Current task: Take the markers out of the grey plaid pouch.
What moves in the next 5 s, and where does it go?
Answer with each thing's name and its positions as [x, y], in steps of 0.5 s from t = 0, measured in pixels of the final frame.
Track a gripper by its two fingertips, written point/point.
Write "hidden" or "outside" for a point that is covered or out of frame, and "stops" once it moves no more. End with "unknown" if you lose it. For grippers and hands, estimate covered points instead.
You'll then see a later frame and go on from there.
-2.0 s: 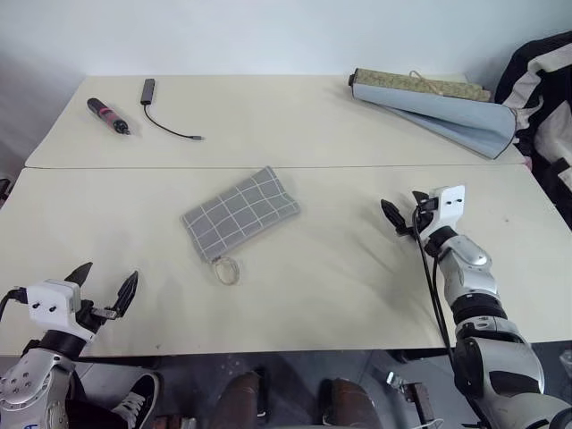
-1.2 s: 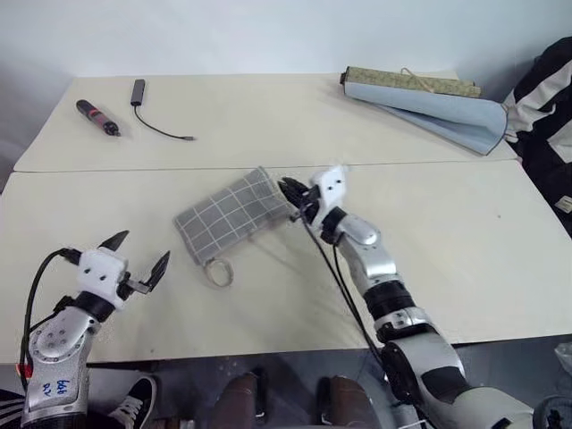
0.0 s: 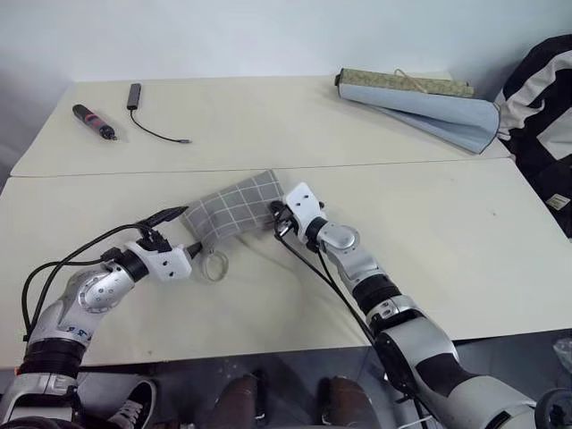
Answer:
grey plaid pouch: [235, 209] [235, 213] [235, 212] [239, 212] [256, 215] [260, 216] [265, 221] [267, 225] [267, 227] [265, 227] [260, 216]
left gripper: [189, 206]/[206, 241] [192, 214]/[204, 250] [207, 224]/[209, 245] [222, 231]/[217, 238] [242, 239]/[239, 243] [243, 235]/[240, 240] [249, 237]/[246, 242] [243, 227]/[246, 253] [240, 226]/[246, 251] [243, 234]/[244, 244] [236, 229]/[233, 234]
right gripper: [269, 206]/[273, 202] [270, 206]/[274, 202] [269, 208]/[274, 205] [265, 214]/[273, 204] [273, 233]/[278, 199] [280, 240]/[281, 207] [280, 228]/[278, 217] [281, 227]/[278, 220] [281, 228]/[279, 222] [282, 230]/[279, 224] [293, 232]/[300, 206]

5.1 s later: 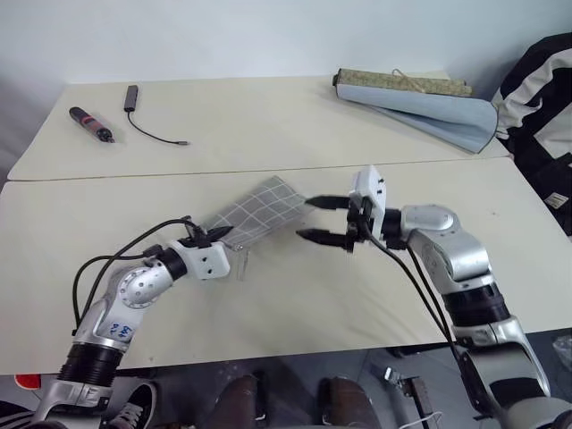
grey plaid pouch: [258, 214] [265, 211] [266, 215] [264, 222] [260, 230] [251, 230] [253, 236] [256, 233] [262, 227] [272, 231] [282, 235]
left gripper: [233, 227]/[231, 232] [242, 225]/[240, 231] [242, 227]/[240, 232] [237, 236]/[236, 241] [228, 247]/[227, 252] [214, 244]/[214, 249] [218, 251]/[217, 256] [217, 247]/[219, 254] [217, 237]/[223, 246] [232, 238]/[237, 248] [251, 244]/[253, 251]
right gripper: [296, 232]/[305, 201] [248, 280]/[261, 257] [255, 267]/[267, 252] [283, 248]/[287, 243] [311, 230]/[314, 226] [329, 227]/[332, 224] [343, 225]/[345, 222] [332, 217]/[336, 207] [303, 206]/[307, 189] [291, 227]/[292, 221] [281, 240]/[281, 231]

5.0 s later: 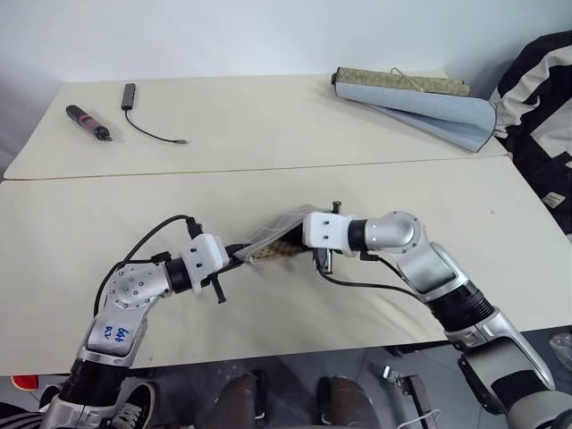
grey plaid pouch: [282, 235] [288, 236] [289, 233] [292, 230] [295, 229] [303, 232] [311, 237] [303, 240] [307, 236] [313, 246] [308, 245]
left gripper: [251, 244]/[253, 251] [251, 244]/[253, 251] [248, 239]/[252, 248] [250, 236]/[254, 248] [253, 239]/[258, 251] [272, 249]/[278, 257] [283, 254]/[287, 257] [271, 257]/[274, 261] [279, 257]/[283, 262] [286, 260]/[290, 264] [282, 257]/[285, 260]
right gripper: [281, 240]/[281, 231] [285, 249]/[282, 230] [282, 241]/[280, 227] [282, 238]/[279, 226] [284, 236]/[282, 226] [296, 240]/[295, 228] [301, 245]/[300, 232] [288, 250]/[287, 236] [295, 247]/[294, 232] [302, 254]/[300, 239] [297, 253]/[294, 239]

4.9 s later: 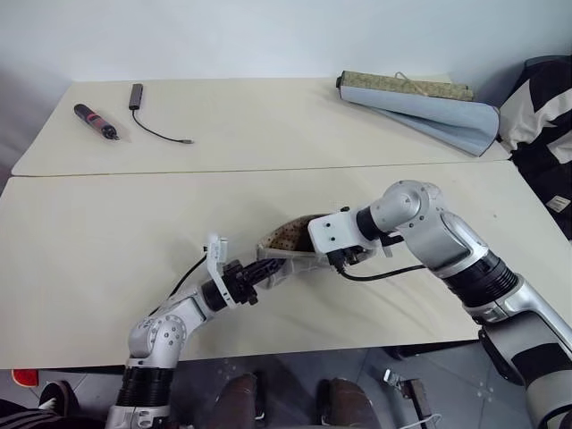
grey plaid pouch: [308, 245] [307, 244] [307, 243] [303, 240] [287, 220] [269, 203] [257, 190] [255, 188] [257, 192] [277, 203] [291, 215]
black marker with red cap: hidden hidden hidden hidden [314, 219] [305, 188] [368, 203] [382, 210] stops
left gripper: [282, 257]/[286, 261] [279, 253]/[283, 257] [276, 253]/[280, 258] [270, 255]/[273, 263] [258, 227]/[261, 230] [242, 217]/[245, 221] [230, 211]/[232, 215] [228, 209]/[231, 213] [231, 214]/[234, 217] [254, 217]/[256, 221] [266, 227]/[268, 231]
right gripper: [298, 254]/[295, 240] [295, 248]/[293, 238] [296, 245]/[294, 238] [305, 247]/[304, 240] [308, 226]/[309, 216] [304, 203]/[311, 187] [366, 213]/[374, 202] [380, 217]/[389, 209] [364, 206]/[384, 187] [304, 181]/[302, 165] [301, 210]/[301, 200]

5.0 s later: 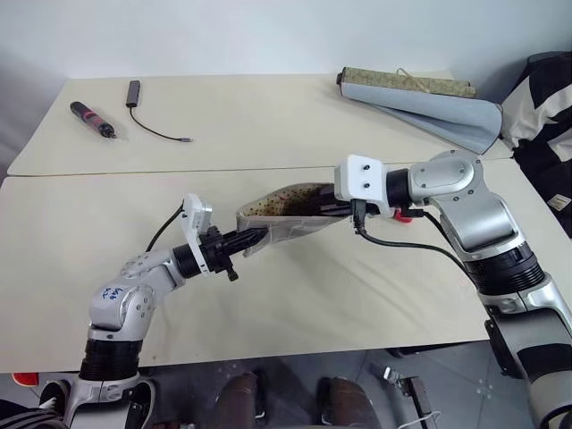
grey plaid pouch: [291, 215] [305, 233] [302, 236] [297, 237] [294, 238] [291, 238] [288, 230] [265, 211] [239, 196] [227, 194] [228, 198]
green highlighter: hidden hidden hidden hidden hidden hidden [302, 221] [317, 175] [352, 205] [362, 232] [345, 248]
left gripper: [266, 227]/[268, 231] [282, 248]/[285, 251] [280, 252]/[282, 256] [274, 255]/[276, 259] [271, 257]/[273, 261] [269, 258]/[272, 262] [265, 244]/[266, 248] [233, 214]/[236, 217] [205, 205]/[208, 209] [207, 217]/[211, 222] [200, 205]/[224, 241]
right gripper: [301, 210]/[301, 200] [294, 242]/[292, 233] [288, 246]/[286, 236] [280, 249]/[277, 237] [277, 251]/[274, 239] [276, 251]/[273, 241] [290, 231]/[297, 216] [308, 181]/[317, 160] [340, 210]/[346, 191] [349, 238]/[350, 223] [324, 244]/[333, 206]

